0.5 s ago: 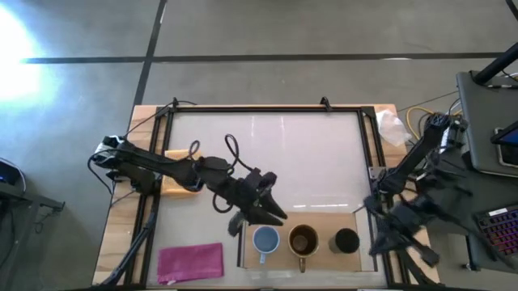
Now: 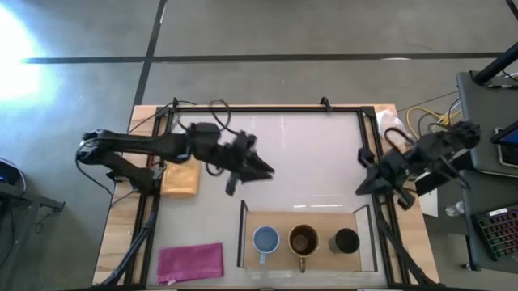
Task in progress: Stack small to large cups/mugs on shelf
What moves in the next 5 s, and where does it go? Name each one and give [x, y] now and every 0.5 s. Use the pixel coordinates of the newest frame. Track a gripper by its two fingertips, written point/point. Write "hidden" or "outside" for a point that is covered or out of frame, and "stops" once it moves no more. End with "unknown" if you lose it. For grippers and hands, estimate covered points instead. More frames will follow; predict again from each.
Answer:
robot's left gripper: [274, 172]/[273, 177] [229, 161]/[228, 166] [210, 162]/[209, 166] [202, 164]/[201, 167] stops
robot's right gripper: [356, 195]/[356, 195] [364, 174]/[364, 174] [363, 174]/[363, 174] [342, 184]/[342, 184] [336, 168]/[336, 168] [328, 160]/[328, 160] [326, 155]/[326, 155] stops

